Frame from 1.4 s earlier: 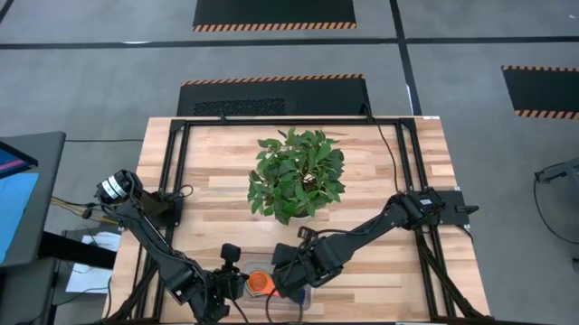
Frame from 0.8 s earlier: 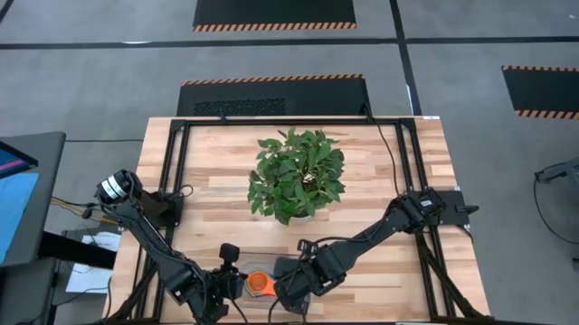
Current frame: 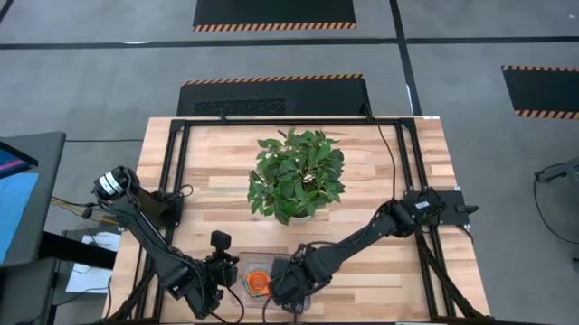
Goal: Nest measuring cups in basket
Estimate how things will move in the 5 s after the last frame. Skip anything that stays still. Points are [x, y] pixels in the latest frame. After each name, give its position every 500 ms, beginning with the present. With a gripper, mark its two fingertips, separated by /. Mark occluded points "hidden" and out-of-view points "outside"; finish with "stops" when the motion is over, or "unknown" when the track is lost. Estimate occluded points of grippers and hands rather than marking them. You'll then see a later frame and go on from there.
robot's left gripper: [240, 259]/[240, 259] [237, 255]/[237, 255] [238, 255]/[238, 255] [238, 255]/[238, 255] [242, 258]/[242, 258] [259, 257]/[259, 257] [267, 249]/[267, 249] [261, 215]/[261, 215] [255, 255]/[255, 255] [260, 290]/[260, 290] [263, 271]/[263, 273]
robot's right gripper: [291, 289]/[296, 274] [296, 291]/[301, 277] [296, 289]/[299, 276] [292, 292]/[296, 279] [312, 291]/[317, 279] [328, 272]/[332, 266] [367, 190]/[370, 189] [374, 156]/[376, 156] [367, 167]/[368, 166] stops

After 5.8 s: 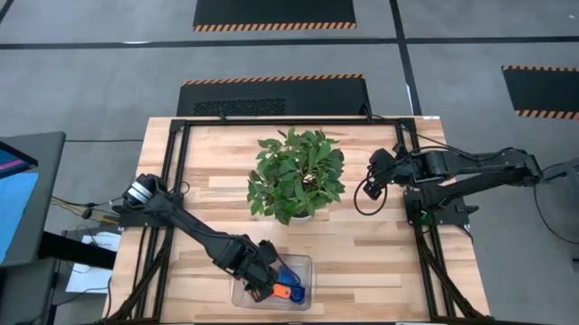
robot's left gripper: [258, 266]/[264, 279] [255, 264]/[260, 278] [254, 265]/[258, 279] [257, 269]/[260, 283] [262, 270]/[264, 284] [261, 273]/[262, 285] [264, 274]/[264, 277] [266, 273]/[266, 275] [265, 276]/[266, 279] [262, 271]/[264, 284] [259, 274]/[263, 288]

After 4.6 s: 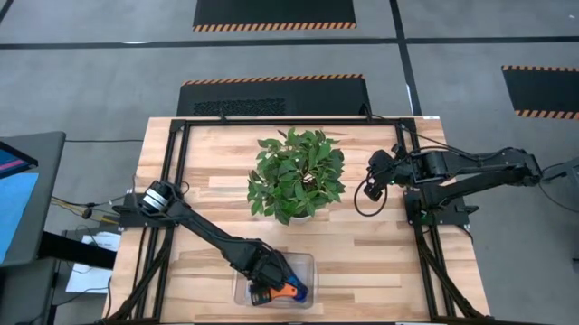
robot's left gripper: [262, 270]/[264, 285] [259, 274]/[263, 288] [261, 274]/[265, 289] [260, 275]/[266, 288] [254, 282]/[264, 293] [259, 272]/[266, 284] [261, 273]/[265, 281] [265, 274]/[266, 277] [265, 275]/[266, 277] [265, 276]/[266, 278] [261, 273]/[262, 276]

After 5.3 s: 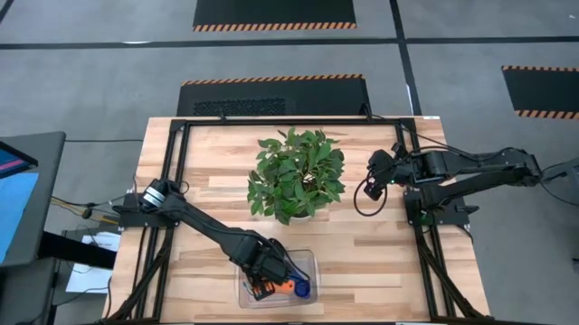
nested measuring cups with orange cup on top: [268, 284] [259, 271] [249, 243] [242, 220] stops
robot's left gripper: [257, 270]/[258, 272] [246, 255]/[247, 257] [228, 227]/[229, 230] [236, 210]/[237, 212] [232, 210]/[234, 212] [231, 207]/[236, 215] [223, 220]/[230, 228] [276, 273]/[281, 276] [273, 269]/[273, 271] [294, 273]/[294, 273] [298, 269]/[298, 269]
robot's right gripper: [367, 168]/[368, 166] [366, 169]/[367, 167] [362, 171]/[363, 169] [361, 171]/[362, 169] [361, 171]/[362, 169] [361, 171]/[362, 169] [362, 171]/[363, 170] [363, 174]/[364, 172] [362, 183]/[363, 182] [363, 187]/[364, 185] [365, 192]/[366, 190]

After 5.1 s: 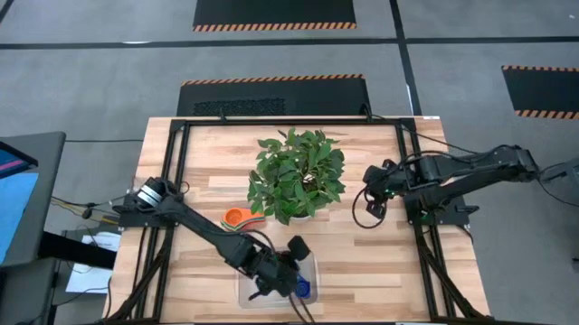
dark blue measuring cup: [298, 281] [298, 281] [298, 281] [296, 278] [294, 276] [292, 274] [289, 269] [288, 266] [287, 264] stops
clear plastic basket: [278, 279] [278, 279] [278, 279] [276, 277] [275, 276] [273, 274] [272, 270] [271, 266] [270, 265] stops
robot's left gripper: [299, 268]/[299, 268] [297, 266]/[292, 271] [298, 271]/[286, 279] [302, 269]/[291, 276] [298, 273]/[287, 281] [288, 266]/[278, 274] [285, 257]/[275, 266] [275, 250]/[264, 258] [284, 250]/[274, 257] [276, 253]/[271, 257] [274, 251]/[274, 251]
robot's right gripper: [365, 193]/[366, 192] [368, 201]/[368, 199] [368, 204]/[368, 202] [368, 204]/[368, 202] [368, 204]/[369, 202] [368, 204]/[368, 202] [368, 204]/[368, 202] [368, 204]/[368, 202] [368, 207]/[368, 205] [369, 213]/[370, 211] [370, 215]/[370, 213]

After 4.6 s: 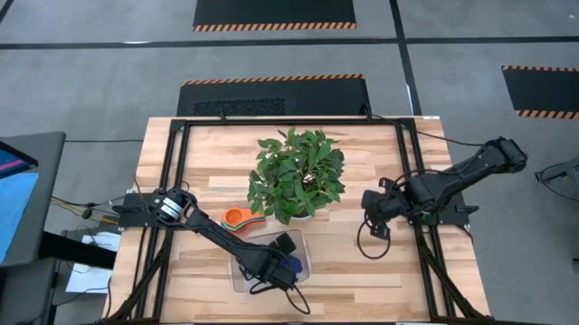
dark blue measuring cup: [286, 261] [288, 260] [291, 259] [271, 251] [246, 241] [234, 232] [241, 223] [245, 212] [236, 203] stops
robot's left gripper: [275, 251]/[271, 254] [274, 251]/[274, 251] [276, 251]/[276, 251] [264, 267]/[264, 267] [248, 271]/[248, 271] [220, 245]/[220, 245] [246, 219]/[246, 219] [257, 230]/[257, 230] [246, 221]/[246, 221] stops
robot's right gripper: [370, 214]/[370, 212] [370, 215]/[370, 213] [370, 215]/[371, 213] [370, 215]/[371, 213] [370, 215]/[370, 213] [370, 216]/[371, 214] [370, 216]/[371, 214] [362, 222]/[362, 220] [319, 263]/[319, 263] [293, 267]/[293, 267] [316, 259]/[316, 259]

